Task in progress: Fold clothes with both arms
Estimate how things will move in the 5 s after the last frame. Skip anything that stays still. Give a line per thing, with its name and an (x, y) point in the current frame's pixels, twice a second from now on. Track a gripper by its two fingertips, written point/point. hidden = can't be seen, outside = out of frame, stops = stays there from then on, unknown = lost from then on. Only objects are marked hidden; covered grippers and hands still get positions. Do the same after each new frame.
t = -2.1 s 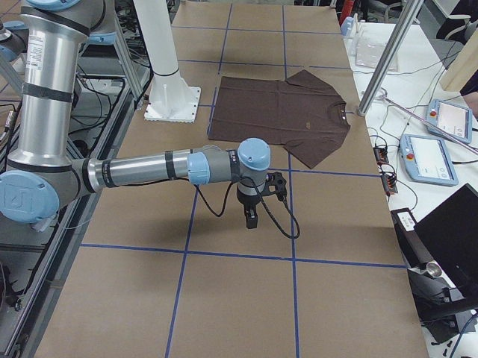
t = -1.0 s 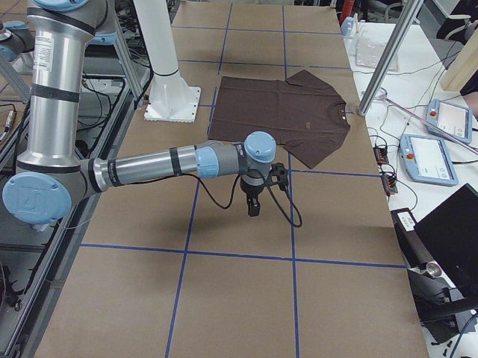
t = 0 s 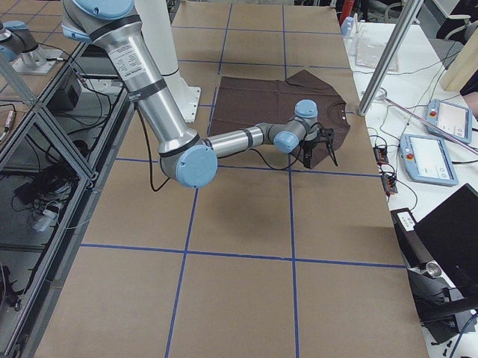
robot's left gripper: outside outside outside outside outside outside (264, 2)/(260, 5) (277, 29)/(276, 33) (290, 54)/(291, 60) (300, 65)/(302, 71) (301, 69)/(304, 75)
robot's right gripper: (309, 151)/(307, 167) (312, 158)/(310, 170) (311, 162)/(310, 170) (312, 161)/(312, 161) (307, 132)/(307, 132) (308, 118)/(307, 120) (306, 103)/(302, 111) (279, 87)/(273, 101) (265, 92)/(258, 107) stops

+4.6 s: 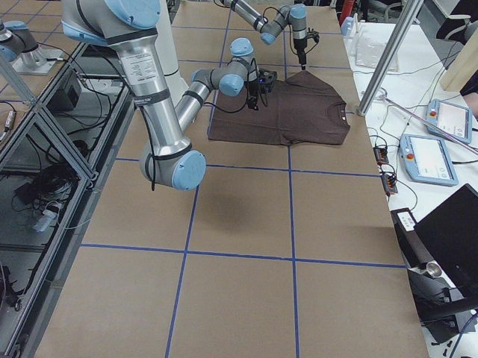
robot's left gripper: (300, 65)/(303, 72) (302, 69)/(304, 75) (304, 72)/(304, 73) (307, 74)/(307, 74) (301, 89)/(301, 89) (298, 88)/(301, 91) (281, 77)/(286, 80) (278, 76)/(283, 79) stops
robot's right gripper: (263, 95)/(257, 110) (263, 95)/(256, 110) (263, 96)/(256, 111) (262, 96)/(256, 111) (262, 98)/(256, 113) (260, 98)/(253, 113) (233, 103)/(226, 116) (218, 124)/(211, 134) (215, 133)/(208, 141) (213, 136)/(207, 143) (208, 138)/(208, 138)

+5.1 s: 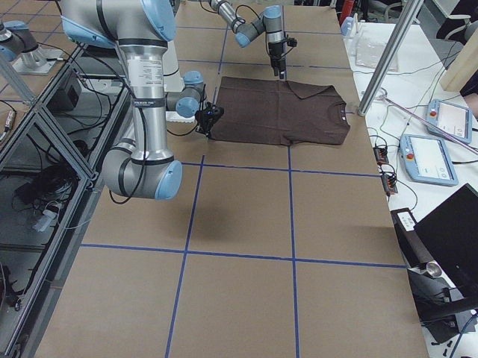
robot's left gripper: (276, 77)/(281, 80) (256, 73)/(260, 76) (221, 72)/(226, 76) (213, 73)/(217, 78) (217, 72)/(220, 77) (223, 73)/(225, 78) (224, 78)/(226, 82) (225, 80)/(226, 80) (223, 75)/(223, 76) (219, 72)/(219, 72) (252, 73)/(252, 73)
robot's right gripper: (209, 137)/(209, 138) (210, 126)/(210, 127) (210, 126)/(210, 126) (210, 126)/(210, 126) (210, 126)/(210, 126) (210, 126)/(210, 126) (210, 126)/(210, 126) (210, 126)/(210, 126) (206, 123)/(206, 124) (203, 119)/(203, 119) (245, 117)/(245, 118)

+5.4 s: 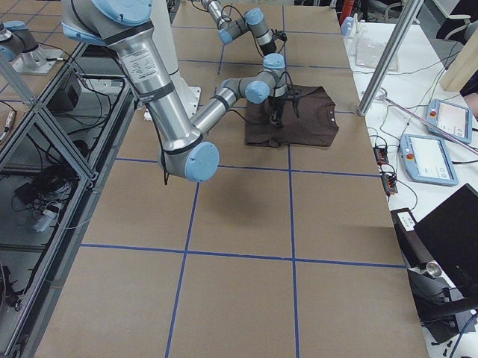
dark brown T-shirt: (291, 115) (297, 114) (300, 114) (300, 115) (300, 115) (300, 116) (300, 116) (300, 116) (300, 116) (297, 116) (276, 120)
robot's left gripper: (282, 74)/(282, 74) (303, 78)/(303, 78) (309, 74)/(311, 77) (306, 63)/(311, 65) (295, 58)/(299, 60) (293, 58)/(298, 60) (293, 58)/(297, 60) (293, 58)/(297, 60) (293, 60)/(297, 62) (291, 62)/(295, 64) (288, 63)/(292, 65)
robot's right gripper: (283, 125)/(283, 126) (313, 136)/(313, 136) (322, 137)/(322, 138) (322, 121)/(321, 131) (296, 117)/(291, 132) (281, 129)/(273, 142) (271, 137)/(263, 148) (265, 143)/(262, 148) (269, 141)/(269, 141) (266, 135)/(266, 135) (230, 123)/(230, 123)

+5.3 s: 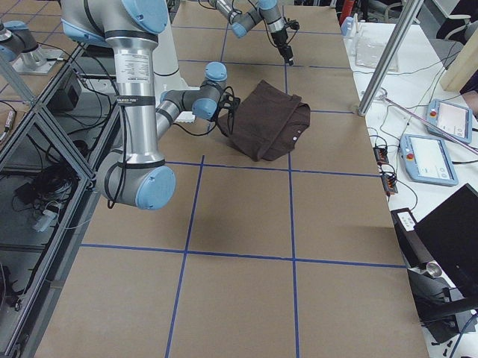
dark brown T-shirt: (266, 122) (246, 125) (228, 127) (228, 127) (228, 127) (233, 125) (249, 118) (266, 111) stops
robot's left gripper: (285, 64)/(289, 66) (270, 69)/(273, 71) (253, 80)/(257, 82) (242, 86)/(246, 89) (238, 88)/(242, 92) (246, 86)/(246, 86) (275, 73)/(275, 73) (301, 73)/(301, 73) (289, 62)/(295, 63) (286, 59)/(291, 60) (286, 59)/(291, 60)
robot's right gripper: (204, 118)/(204, 119) (175, 112)/(174, 115) (203, 106)/(195, 120) (221, 109)/(212, 124) (223, 110)/(214, 124) (223, 110)/(215, 125) (224, 108)/(216, 122) (235, 103)/(227, 118) (244, 105)/(237, 118) (241, 108)/(238, 120) (232, 113)/(233, 124)

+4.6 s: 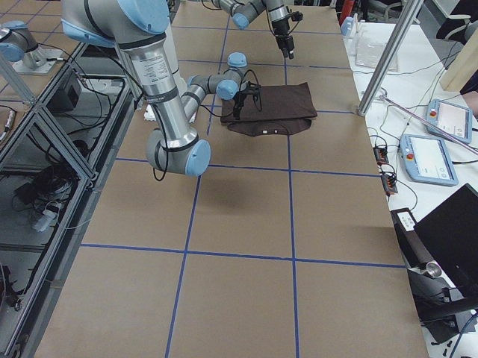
robot's right gripper: (240, 108)/(237, 120) (232, 114)/(233, 124) (231, 120)/(233, 130) (229, 130)/(233, 139) (234, 118)/(238, 127) (249, 118)/(253, 126) (264, 128)/(270, 136) (273, 131)/(279, 140) (279, 118)/(284, 127) (286, 116)/(291, 125) (300, 126)/(306, 134)

